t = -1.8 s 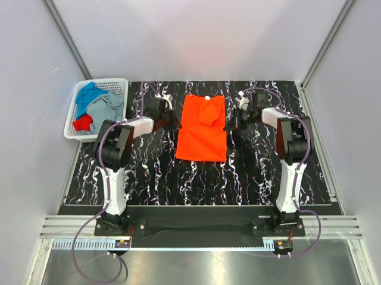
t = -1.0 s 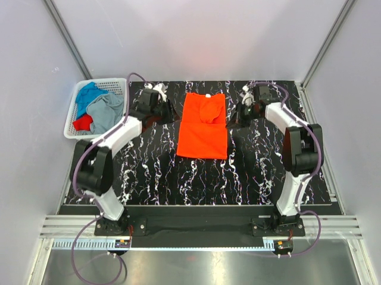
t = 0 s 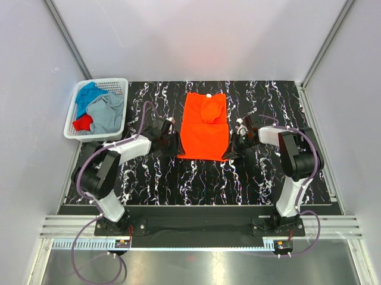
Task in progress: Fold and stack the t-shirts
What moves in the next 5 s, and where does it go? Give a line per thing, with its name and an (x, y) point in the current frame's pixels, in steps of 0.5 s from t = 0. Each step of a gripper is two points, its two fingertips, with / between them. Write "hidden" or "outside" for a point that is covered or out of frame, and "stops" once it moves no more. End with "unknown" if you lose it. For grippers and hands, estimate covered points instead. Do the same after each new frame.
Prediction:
orange t-shirt: (205, 127) (205, 128) (207, 129) (207, 129) (207, 129) (207, 129) (208, 130) (208, 137) (208, 145) (208, 145) (206, 135)
robot's left gripper: (177, 154)/(184, 153) (174, 152)/(182, 150) (170, 156)/(179, 154) (175, 161)/(184, 158) (178, 162)/(185, 160) (181, 162)/(187, 160) (185, 161)/(185, 161) (184, 168)/(184, 168) (183, 177)/(183, 177) (181, 177)/(181, 177) (182, 143)/(182, 143)
robot's right gripper: (223, 158)/(223, 158) (227, 158)/(228, 158) (230, 158)/(235, 160) (231, 158)/(240, 163) (229, 160)/(236, 166) (231, 161)/(235, 164) (234, 162)/(234, 162) (237, 168)/(237, 168) (238, 176)/(238, 176) (240, 175)/(240, 175) (235, 140)/(235, 140)

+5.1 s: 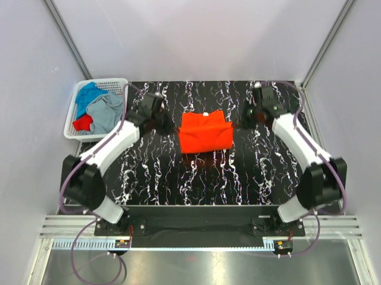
orange t-shirt: (205, 132) (203, 117) (204, 114) (204, 115) (206, 122) (208, 130) (207, 131) (208, 131) (210, 132) stops
robot's left gripper: (178, 131)/(178, 131) (182, 97)/(183, 96) (176, 99)/(182, 94) (181, 112)/(187, 109) (184, 121)/(186, 120) (181, 134)/(188, 132) (174, 122)/(181, 120) (183, 121)/(183, 121) (185, 119)/(185, 119) (182, 114)/(188, 111) (198, 138)/(204, 137)
robot's right gripper: (233, 126)/(233, 126) (224, 98)/(224, 98) (228, 101)/(235, 105) (225, 112)/(230, 115) (225, 122)/(227, 123) (225, 126)/(230, 128) (228, 130)/(234, 133) (229, 141)/(233, 144) (232, 147)/(232, 147) (238, 141)/(242, 143) (228, 129)/(228, 129)

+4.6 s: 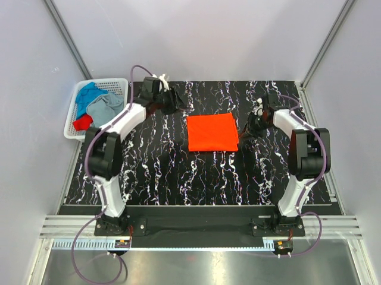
robot's left gripper: (181, 111)/(187, 109) (198, 147)/(205, 146) (192, 152)/(199, 151) (196, 144)/(201, 141) (191, 148)/(198, 145) (196, 120)/(202, 117) (198, 115)/(203, 112) (187, 104)/(194, 102) (165, 140)/(179, 140) (161, 142)/(177, 143) (158, 139)/(175, 142)
robot's right gripper: (239, 138)/(241, 139) (225, 132)/(226, 132) (227, 133)/(227, 134) (205, 138)/(205, 138) (213, 133)/(213, 133) (226, 119)/(226, 120) (231, 116)/(232, 118) (235, 101)/(241, 109) (233, 119)/(246, 126) (233, 135)/(247, 142) (233, 133)/(246, 139)

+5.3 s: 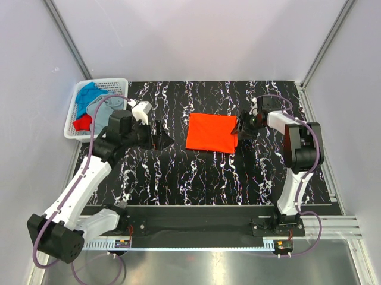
orange t-shirt: (212, 133) (213, 132) (232, 117) (255, 105) (271, 100) (275, 99) (278, 98) stops
robot's left gripper: (157, 139)/(174, 141) (157, 140)/(173, 142) (157, 141)/(174, 143) (158, 143)/(175, 145) (159, 145)/(175, 145) (160, 144)/(176, 145) (162, 144)/(178, 144) (159, 119)/(174, 121) (153, 114)/(170, 118) (149, 129)/(166, 134) (149, 131)/(165, 136)
robot's right gripper: (232, 134)/(241, 138) (234, 135)/(234, 135) (252, 121)/(252, 121) (274, 107)/(274, 107) (290, 104)/(290, 104) (298, 99)/(298, 99) (294, 99)/(306, 97) (303, 81)/(323, 87) (261, 112)/(277, 122) (256, 124)/(269, 134) (257, 126)/(271, 136)

